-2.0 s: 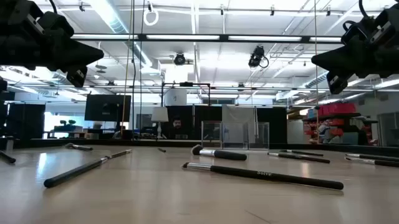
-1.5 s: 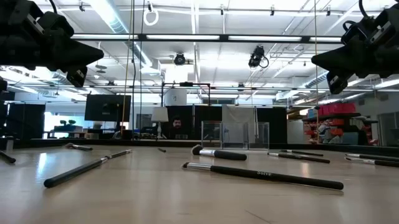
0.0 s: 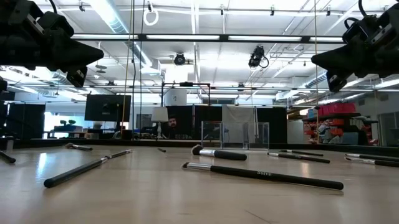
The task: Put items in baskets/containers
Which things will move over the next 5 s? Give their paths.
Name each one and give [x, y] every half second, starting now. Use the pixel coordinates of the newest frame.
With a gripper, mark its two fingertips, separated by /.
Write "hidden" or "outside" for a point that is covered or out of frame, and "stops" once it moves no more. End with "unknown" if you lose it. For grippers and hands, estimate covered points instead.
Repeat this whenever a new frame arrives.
thick black powder brush: [219, 153] [219, 153] [219, 153] [219, 153] [219, 153] [219, 153] [214, 147] [194, 110] [168, 42] [174, 40] [186, 42]
robot's left gripper: [103, 56]/[102, 54] [103, 56]/[102, 54] [103, 56]/[102, 54] [103, 56]/[102, 54] [103, 56]/[102, 55] [103, 57]/[102, 55] [108, 76]/[107, 74] [121, 77]/[116, 71] [141, 55]/[134, 42] [176, 32]/[171, 19] [180, 27]/[179, 23]
robot's right gripper: [313, 60]/[313, 61] [311, 18]/[310, 19] [267, 54]/[267, 56] [227, 94]/[234, 104] [208, 128]/[219, 131] [207, 160]/[220, 158] [223, 170]/[224, 169] [171, 98]/[172, 99] [165, 39]/[166, 41] [171, 38]/[172, 39] [183, 40]/[184, 42]

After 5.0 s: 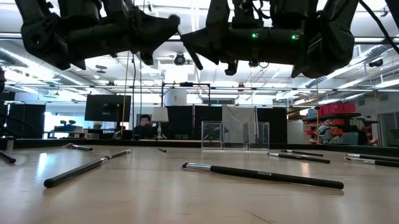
thick black powder brush: [186, 42] [188, 42] [191, 42] [215, 64] [246, 115] [275, 148] [275, 148] [275, 148] [275, 148] [274, 148] [274, 131]
robot's left gripper: [180, 27]/[179, 23] [186, 32]/[184, 25] [187, 26]/[187, 23] [217, 55]/[218, 53] [219, 87]/[219, 87] [220, 75]/[220, 75] [186, 89]/[186, 89] stops
robot's right gripper: [183, 40]/[184, 42] [183, 40]/[184, 42] [179, 56]/[183, 60] [242, 89]/[248, 94] [254, 83]/[258, 89] [254, 79]/[258, 86] [276, 91]/[283, 96] [283, 134]/[293, 132] [272, 146]/[281, 145] [276, 153]/[278, 152] [282, 130]/[282, 130]

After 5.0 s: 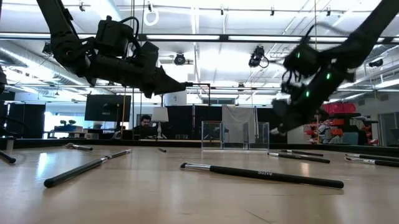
thick black powder brush: [274, 131] [244, 86] [204, 77] [203, 79] [200, 84] [192, 60] [191, 55] [200, 56] [227, 77] [252, 99] [252, 110]
robot's left gripper: [186, 88]/[186, 88] [201, 70]/[201, 75] [202, 78]/[200, 85] [199, 86]/[198, 88] [196, 92]/[195, 92] [190, 65]/[189, 63] [191, 64]/[191, 62] [191, 69]/[190, 67] [188, 87]/[187, 83] stops
robot's right gripper: [282, 130]/[282, 130] [257, 80]/[257, 80] [227, 71]/[227, 71] [224, 69]/[224, 70] [243, 65]/[244, 76] [222, 57]/[225, 67] [188, 36]/[194, 46] [195, 42]/[195, 43] [242, 58]/[243, 58] [244, 93]/[245, 94] [246, 113]/[248, 113]

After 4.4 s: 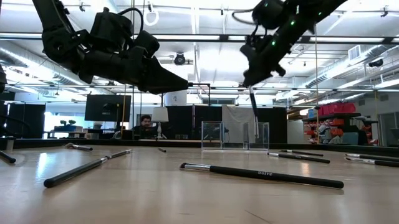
thick black powder brush: [252, 97] [252, 108] [252, 119] [252, 129] stops
thin black makeup brush: [302, 152] [302, 152] [302, 152] [302, 152] [302, 152] [302, 152] [302, 152] [303, 153] [307, 147] [310, 123] hidden
robot's left gripper: [188, 87]/[187, 84] [188, 87]/[187, 84] [188, 87]/[187, 84] [188, 87]/[187, 84] [188, 88]/[187, 84] [188, 87]/[187, 84] [188, 87]/[187, 84] [189, 85]/[188, 82] [188, 86]/[187, 82] [189, 81]/[184, 75] [200, 34]/[193, 24]
robot's right gripper: [244, 87]/[245, 87] [246, 111]/[247, 111] [247, 123]/[249, 122] [242, 106]/[250, 107] [276, 84]/[283, 85] [301, 133]/[311, 134] [291, 143]/[302, 145] [297, 158]/[301, 158] [303, 156]/[304, 156] [287, 109]/[287, 109] [269, 24]/[269, 24]

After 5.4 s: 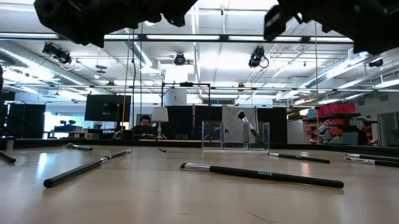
thin black makeup brush: hidden hidden hidden hidden [239, 39] [212, 85] [214, 110] [214, 126] [211, 129] stops
robot's left gripper: outside outside outside outside [228, 22]/[229, 21] [209, 70]/[210, 70] [214, 97]/[215, 97] [213, 107]/[216, 105] [205, 91]/[214, 88] [200, 70]/[204, 67] [184, 76]/[187, 71]
robot's right gripper: outside outside outside outside [299, 100]/[297, 104] [288, 82]/[287, 85] [286, 77]/[285, 81] [286, 77]/[285, 81] [284, 75]/[283, 79] [279, 77]/[278, 81] [274, 137]/[281, 136]

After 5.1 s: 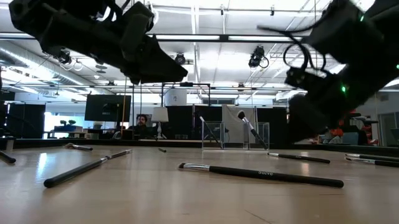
thin black makeup brush: [298, 157] [297, 157] [287, 149] [273, 75] hidden hidden hidden [244, 47] [234, 81] [232, 111] [226, 121]
robot's left gripper: [183, 79]/[187, 74] [187, 86]/[192, 81] [188, 85]/[193, 81] [193, 74]/[197, 68] [209, 17]/[205, 3] outside outside [242, 11]/[243, 10] [227, 66]/[228, 66] [229, 96]/[230, 95] [226, 104]/[229, 102]
robot's right gripper: [275, 145]/[284, 143] [284, 165]/[287, 164] [272, 155]/[272, 155] [252, 74]/[253, 74] outside outside outside [283, 52]/[282, 57] [288, 72]/[287, 75] [285, 68]/[284, 72] [285, 68]/[284, 72]

